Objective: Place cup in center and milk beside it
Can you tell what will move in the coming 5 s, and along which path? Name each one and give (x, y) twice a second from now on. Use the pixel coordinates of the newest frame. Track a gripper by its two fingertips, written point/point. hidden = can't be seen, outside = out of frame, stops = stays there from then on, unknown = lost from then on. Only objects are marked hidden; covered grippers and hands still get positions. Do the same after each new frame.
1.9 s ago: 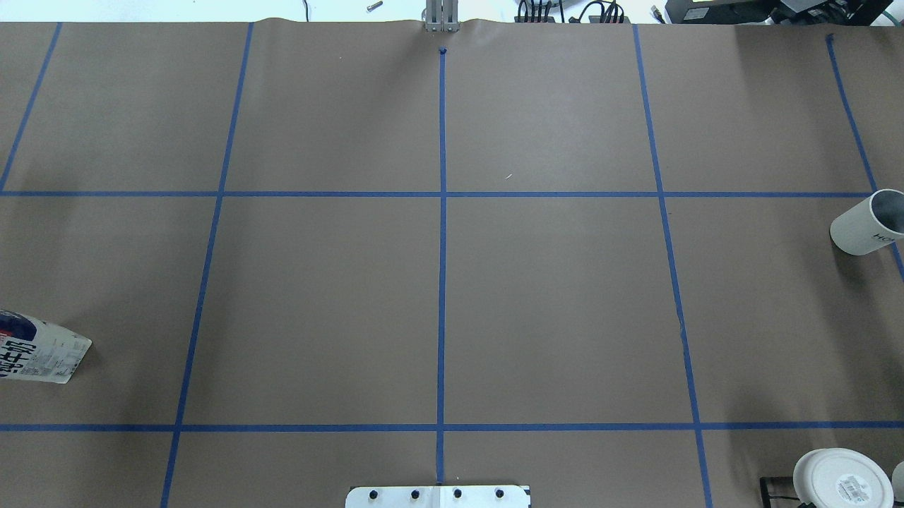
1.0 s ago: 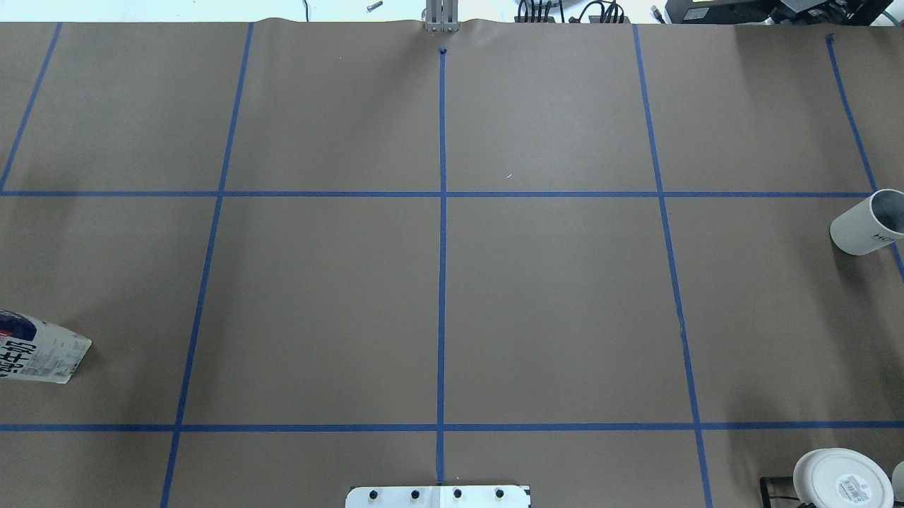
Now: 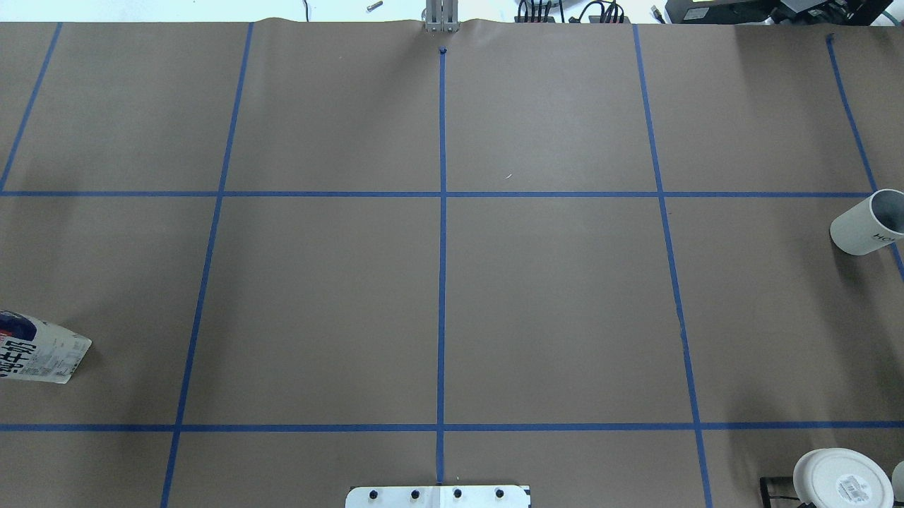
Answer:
white mug: (872, 223) (872, 223) (872, 223) (872, 223) (872, 223) (872, 223) (872, 223) (871, 222) (855, 209) (810, 169) (764, 129)
robot's right gripper: outside outside outside outside (895, 176)/outside (879, 179)/outside (886, 196)/outside (878, 212)/outside (879, 213)/(892, 202) (886, 190)/(888, 189) (812, 118)/(813, 117)

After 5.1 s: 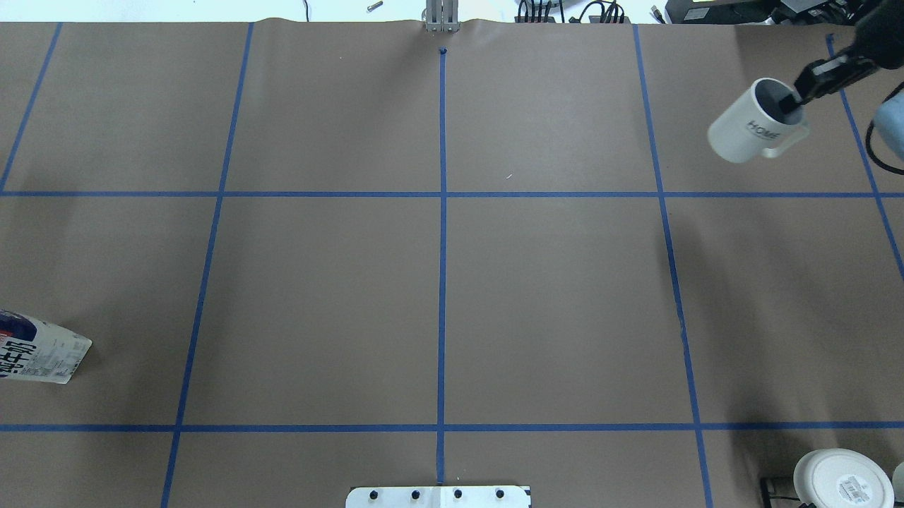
white mug: (756, 121) (564, 144) (487, 173) (473, 194) (469, 189) (464, 185) stops
robot's right gripper: (779, 111)/(780, 111) (584, 138)/(586, 138) (506, 168)/(508, 168) (498, 186)/(500, 186) (491, 181)/(493, 181) (474, 175)/(488, 173) (466, 144)/(517, 144) (555, 131)/(611, 135) (669, 130)/(728, 137) (709, 148)/(770, 152) (716, 155)/(776, 158)

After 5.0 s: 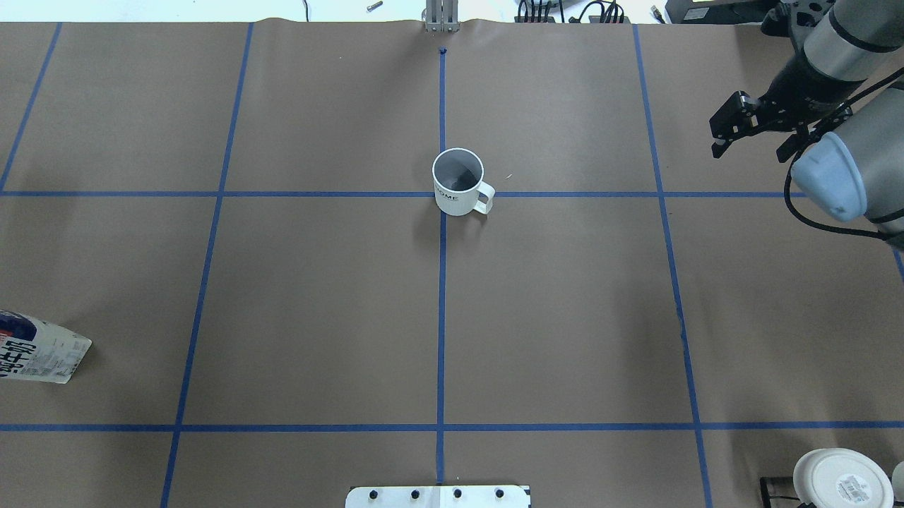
blue and white milk carton: (28, 346) (28, 346) (28, 346) (28, 346) (28, 346) (33, 327) (87, 283) (190, 223) (292, 185) (377, 169) (411, 170)
robot's left gripper: outside outside outside outside/(1, 340) outside/(7, 346) outside (22, 244)/(50, 250) (148, 165)/(180, 167) (274, 158)/(303, 156) (365, 140)/(392, 136) (400, 142)/(427, 138)

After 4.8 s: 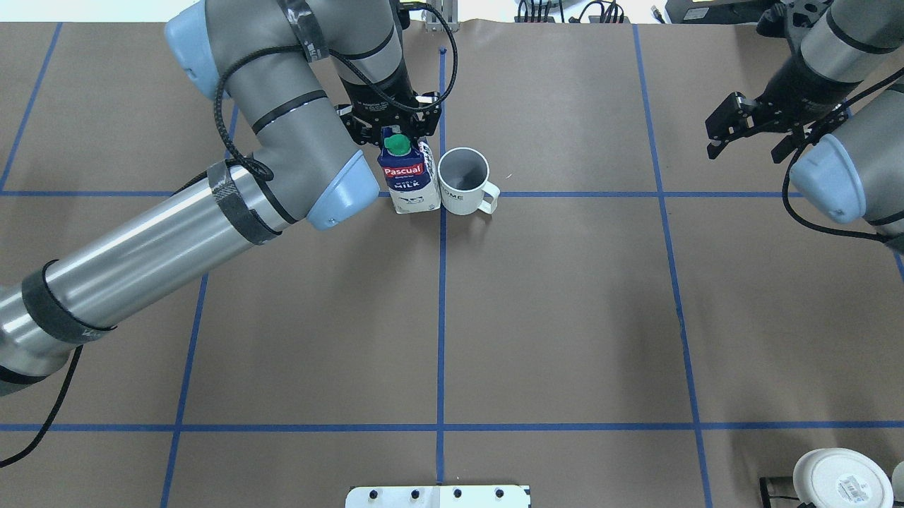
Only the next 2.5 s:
robot's left gripper: (396, 140)/(423, 136) (399, 144)/(430, 139) (352, 128)/(411, 124) (176, 122)/(233, 127) outside/(10, 159) outside
robot's right gripper: (711, 155)/(771, 159) (711, 156)/(771, 159) (710, 159)/(770, 162) (725, 161)/(782, 163) (834, 156)/(893, 161) outside

